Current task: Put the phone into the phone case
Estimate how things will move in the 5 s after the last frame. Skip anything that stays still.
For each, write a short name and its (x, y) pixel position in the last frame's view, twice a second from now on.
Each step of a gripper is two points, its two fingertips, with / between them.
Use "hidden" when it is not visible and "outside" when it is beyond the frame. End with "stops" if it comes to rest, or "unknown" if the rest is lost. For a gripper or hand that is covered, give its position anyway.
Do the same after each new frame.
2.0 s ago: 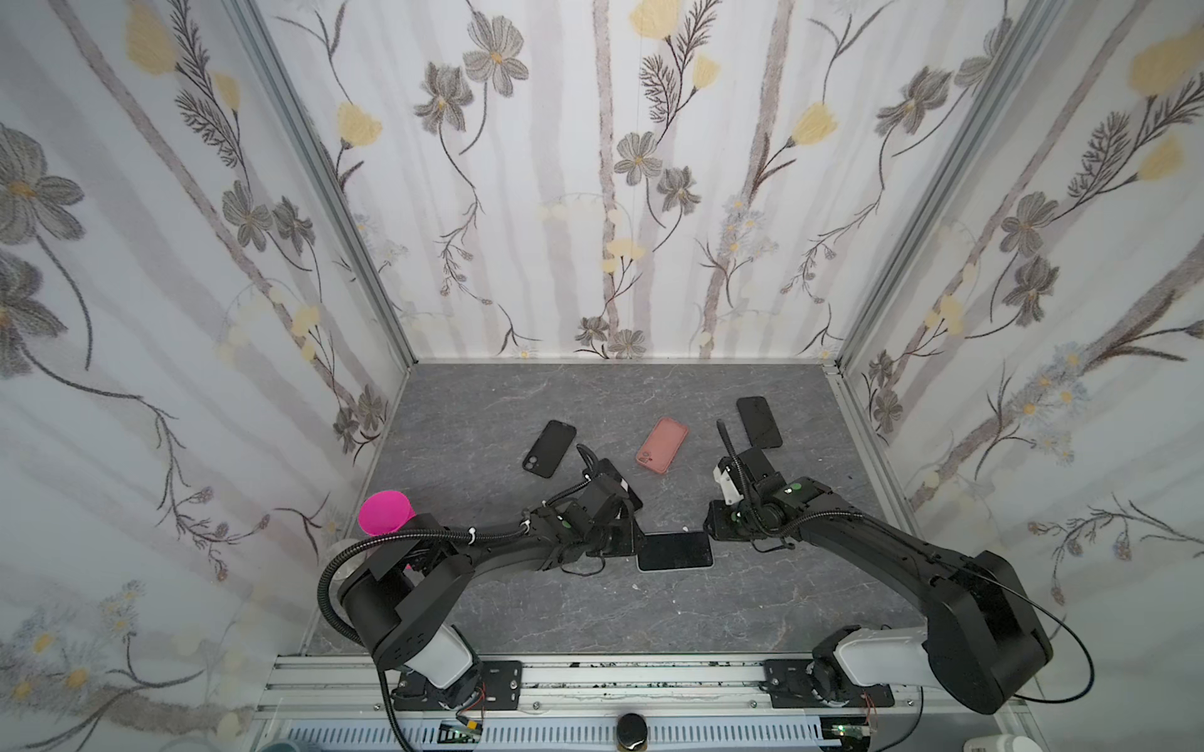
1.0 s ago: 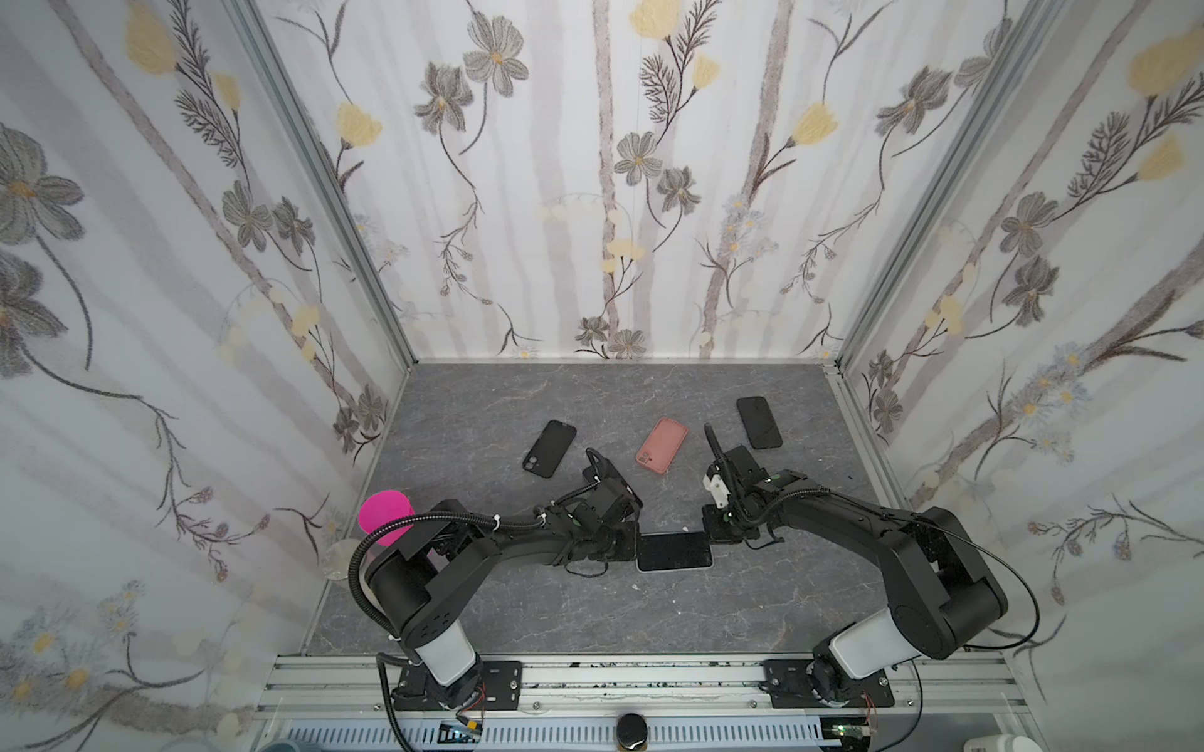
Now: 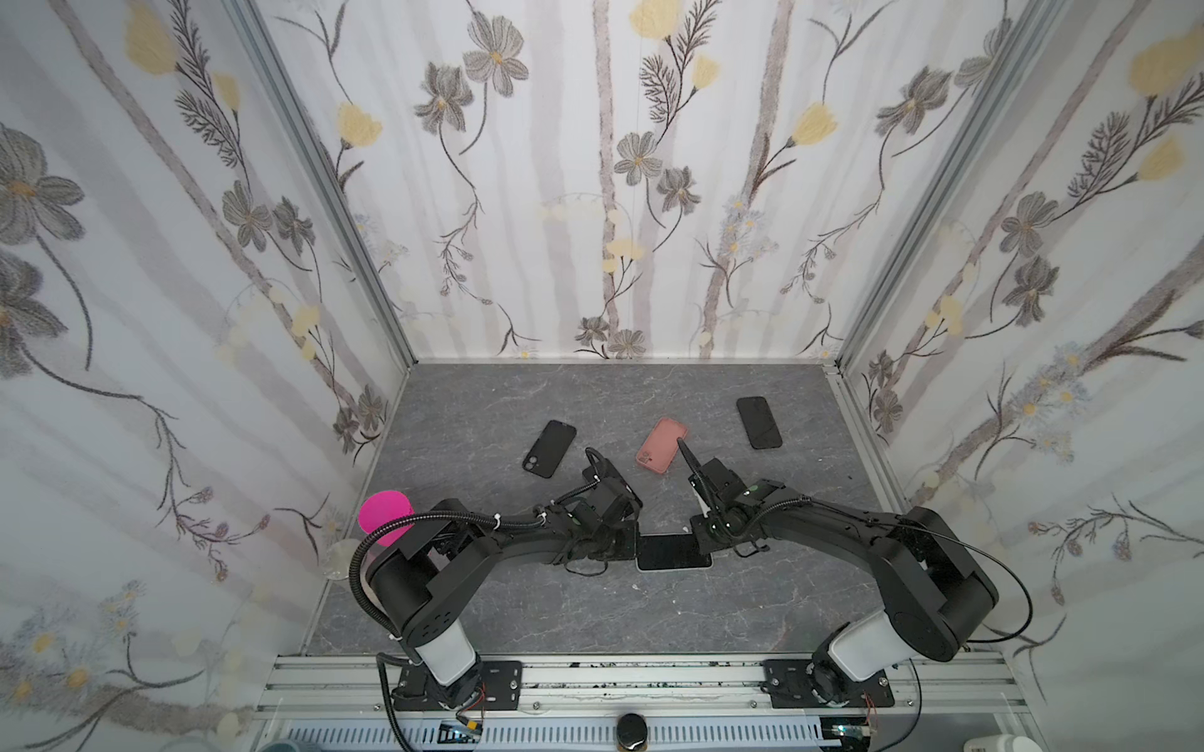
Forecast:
robot's left gripper: (634, 548)/(642, 548) (636, 538)/(644, 537) (621, 493)/(630, 493) (572, 451)/(595, 459) (557, 471)/(595, 500) (551, 474)/(593, 507) (555, 475)/(594, 511) (554, 471)/(594, 507) stops
robot's right gripper: (706, 545)/(709, 544) (699, 538)/(704, 536) (677, 483)/(684, 479) (652, 502)/(677, 462) (663, 555)/(673, 502) (666, 567)/(666, 516) (673, 577)/(669, 527) (671, 573)/(666, 525) (666, 568)/(663, 524) (659, 560)/(657, 515) (669, 576)/(668, 533)

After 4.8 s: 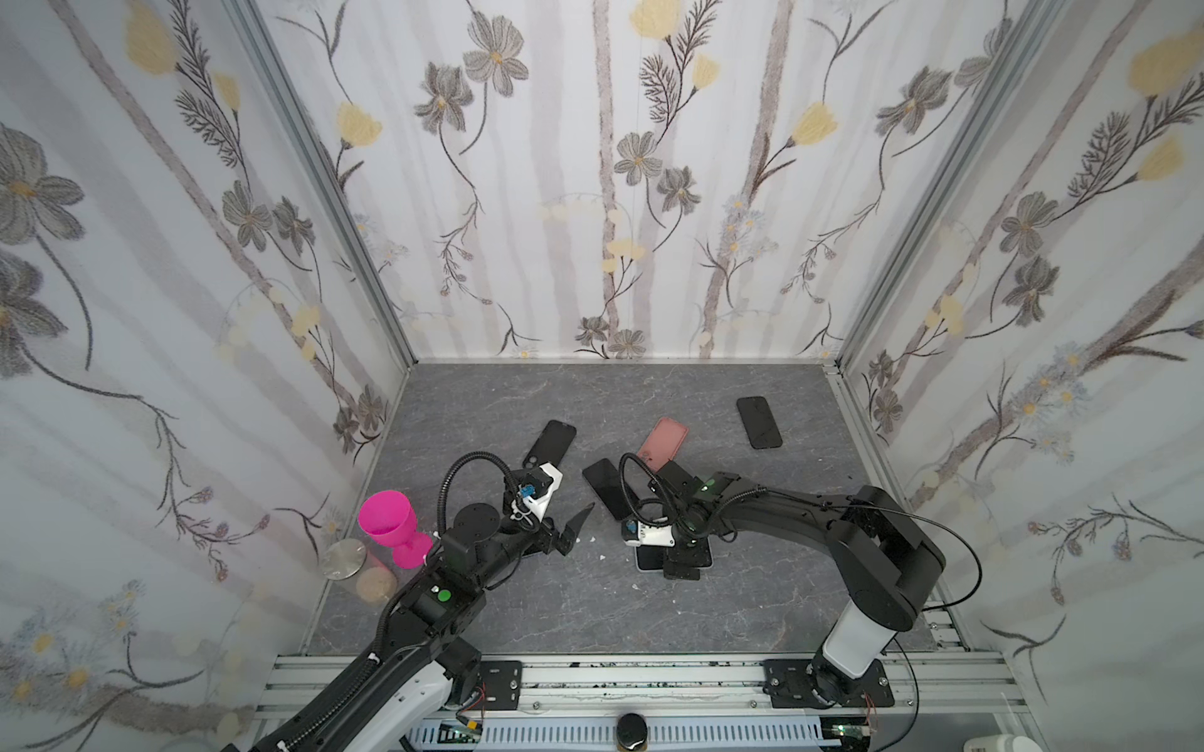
phone in pale case: (674, 551) (684, 535) (695, 519) (707, 484) (719, 445) (719, 431) stops
pink phone case: (662, 446) (662, 446) (662, 446) (662, 446) (662, 446) (662, 446) (662, 446) (662, 447) (665, 457) (671, 484) (673, 504)
robot's right gripper: (670, 577)/(668, 531) (669, 571)/(670, 535) (678, 534)/(693, 508) (709, 482)/(736, 470) (704, 440)/(733, 437) (700, 418)/(733, 417) (669, 414)/(690, 409) (664, 436)/(674, 433) (667, 457)/(678, 454) (672, 481)/(688, 479) (665, 515)/(683, 513)

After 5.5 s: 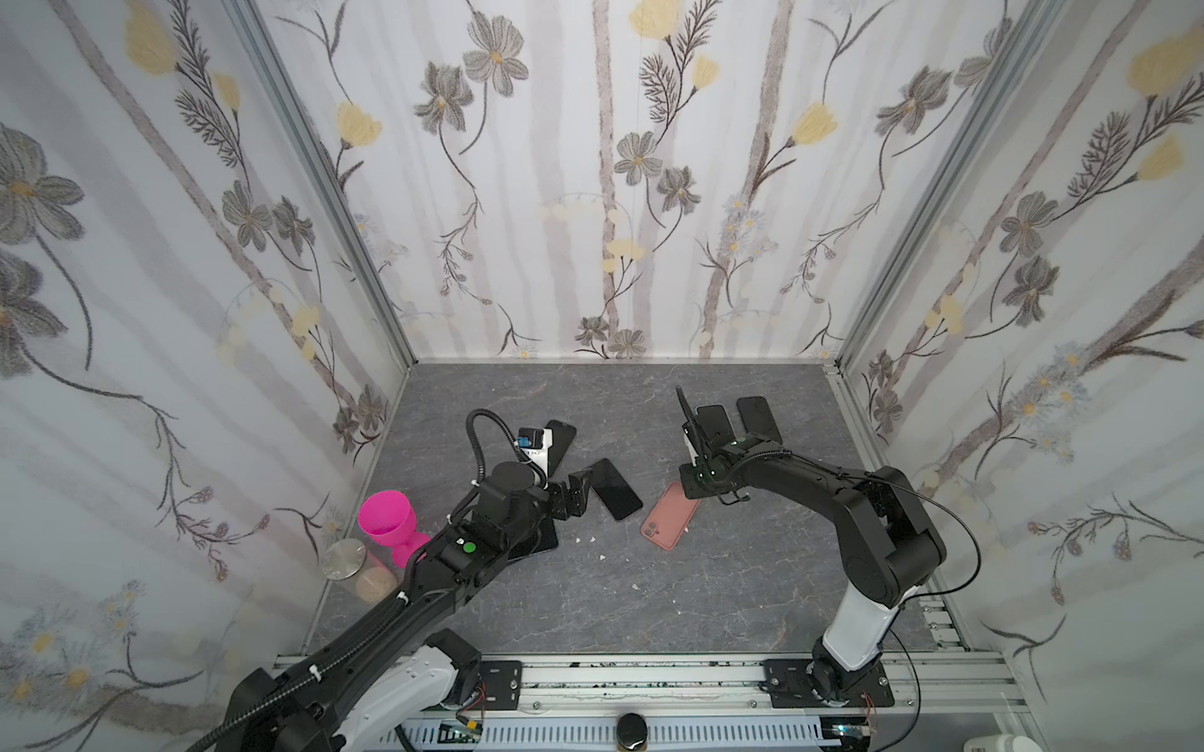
pink phone case: (672, 515) (670, 517) (668, 519) (667, 521) (668, 522) (667, 540) (664, 567) (662, 579) (660, 575) (655, 566) (658, 553)
robot's left gripper: (550, 468)/(591, 473) (596, 512)/(626, 509) (596, 512)/(625, 509) (598, 518)/(625, 515) (618, 544)/(642, 542) (630, 542)/(652, 540) (636, 534)/(658, 531) (621, 526)/(645, 525) (587, 516)/(612, 515) (576, 511)/(600, 510) (569, 512)/(595, 510)
robot's right gripper: (685, 487)/(701, 485) (691, 486)/(706, 484) (690, 513)/(706, 510) (684, 508)/(700, 504) (686, 489)/(700, 485) (690, 513)/(701, 511) (687, 558)/(697, 556) (677, 533)/(694, 527) (671, 542)/(680, 536) (674, 537)/(677, 536) (685, 534)/(687, 533)

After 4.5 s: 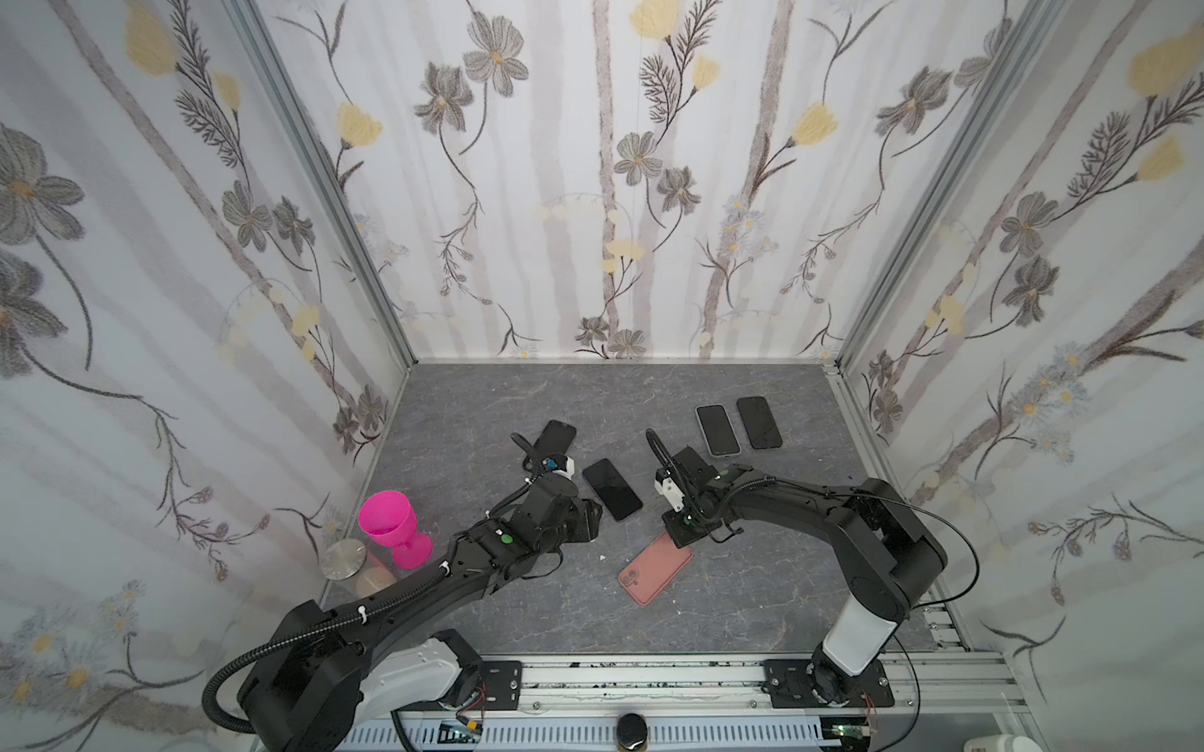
pink phone case: (655, 566) (658, 552) (660, 541) stops
black phone: (611, 489) (611, 489) (611, 489) (611, 489) (611, 489) (611, 489) (612, 488) (619, 486) (632, 473) stops
robot's left gripper: (575, 511)/(600, 510) (569, 512)/(594, 510) (566, 510)/(592, 507) (552, 465)/(588, 465) (503, 441)/(549, 434) (510, 448)/(554, 441) (514, 447)/(552, 441) (514, 448)/(552, 441) (518, 450)/(555, 443) (547, 451)/(577, 443) (580, 462)/(604, 456)
robot's right gripper: (674, 537)/(678, 535) (687, 534)/(688, 533) (695, 530)/(714, 530) (651, 473)/(686, 465) (603, 482)/(642, 464) (599, 499)/(630, 481) (599, 495)/(623, 480) (607, 490)/(629, 475) (620, 478)/(641, 462) (626, 478)/(646, 458) (619, 502)/(635, 475)

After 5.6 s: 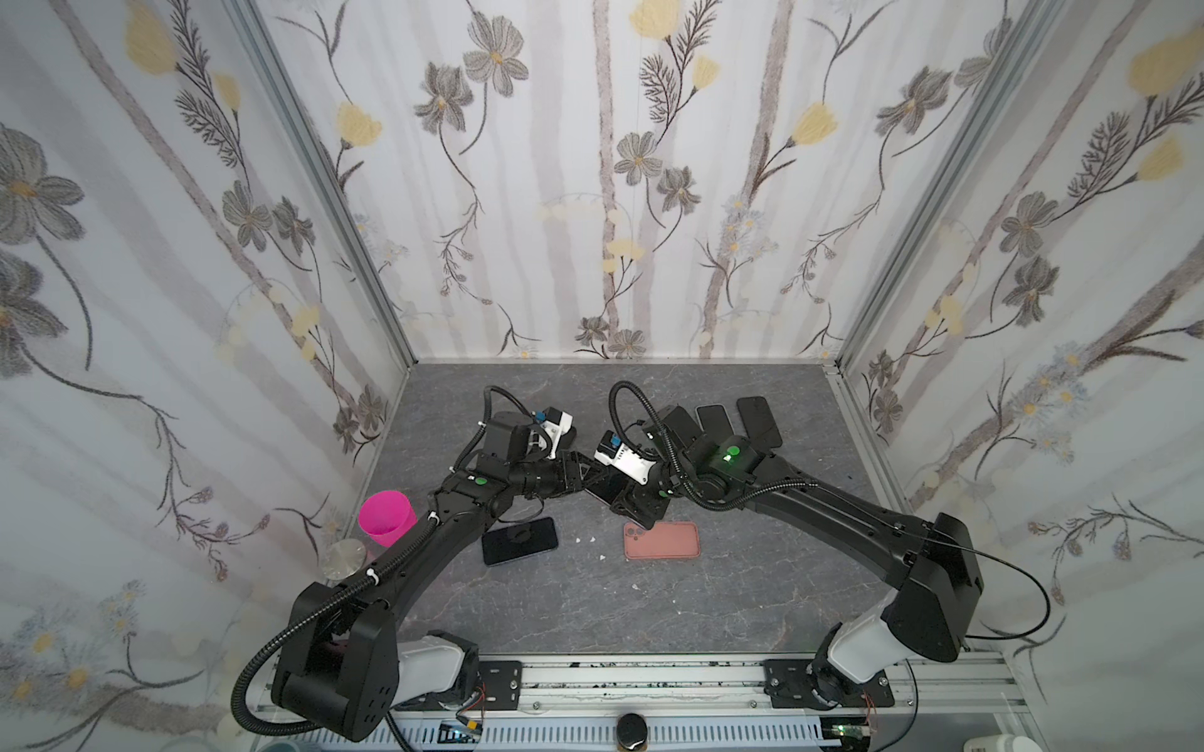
black phone: (625, 493) (615, 467) (606, 442) (596, 417) (603, 408) (610, 403) (617, 405) (621, 406) (646, 403) (666, 452) (670, 505)
robot's left gripper: (595, 475)/(607, 470) (602, 474)/(604, 473) (590, 460)/(591, 460) (568, 407)/(569, 407) (565, 382)/(565, 382) (574, 388)/(574, 388) (578, 391)/(579, 392) (568, 386)/(575, 396) (551, 393)/(569, 395) (565, 446)/(586, 439) (594, 495)/(617, 486)
robot's right gripper: (613, 507)/(628, 478) (613, 508)/(628, 478) (611, 493)/(635, 455) (639, 431)/(679, 401) (679, 398)/(691, 385) (650, 404)/(654, 394) (639, 409)/(639, 408) (643, 409)/(643, 408) (663, 405)/(664, 404) (679, 451)/(680, 451) (680, 508)/(682, 508)

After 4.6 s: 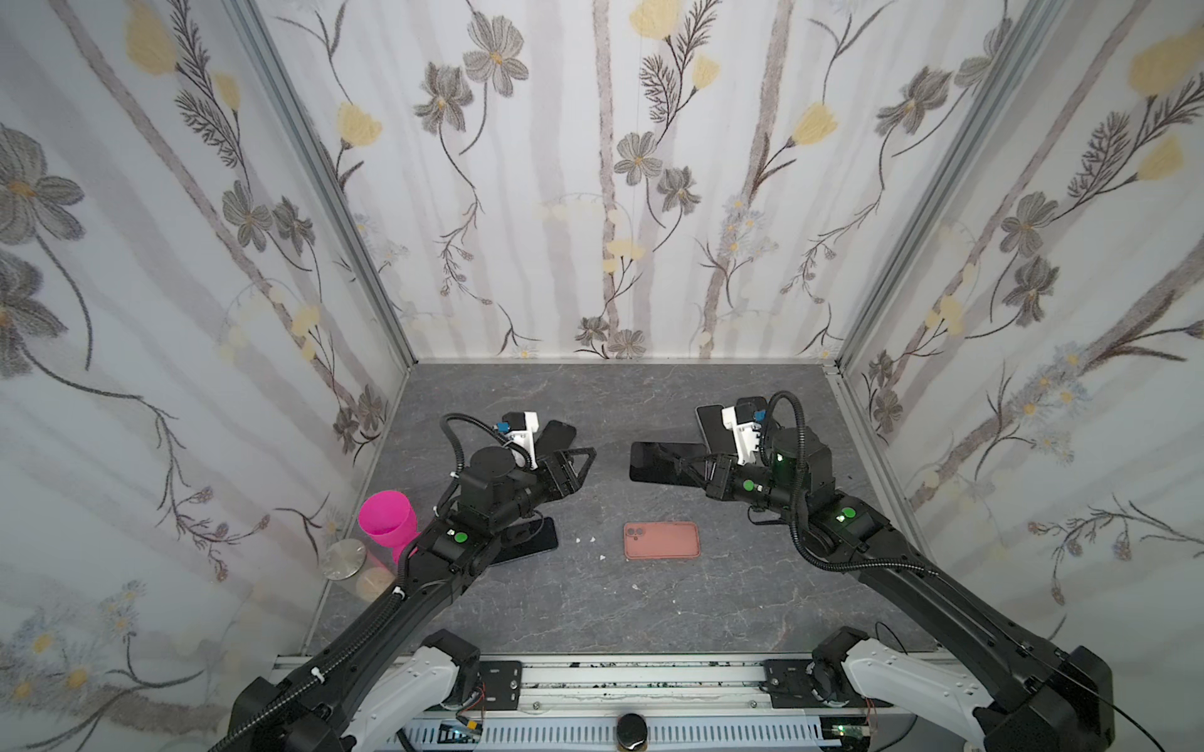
black phone: (670, 464) (670, 515) (667, 527) stops
robot's left gripper: (572, 459)/(593, 451) (598, 501)/(621, 492) (606, 517)/(629, 508) (613, 528)/(634, 519) (619, 536)/(639, 528) stops
robot's right gripper: (680, 463)/(682, 463) (678, 514)/(679, 515) (676, 524)/(677, 525) (674, 527)/(676, 528) (674, 528)/(675, 529) (673, 531)/(674, 532) (670, 531)/(671, 532) (671, 533)/(673, 534) (673, 531)/(675, 533) (678, 533)/(686, 537) (679, 531)/(688, 535)

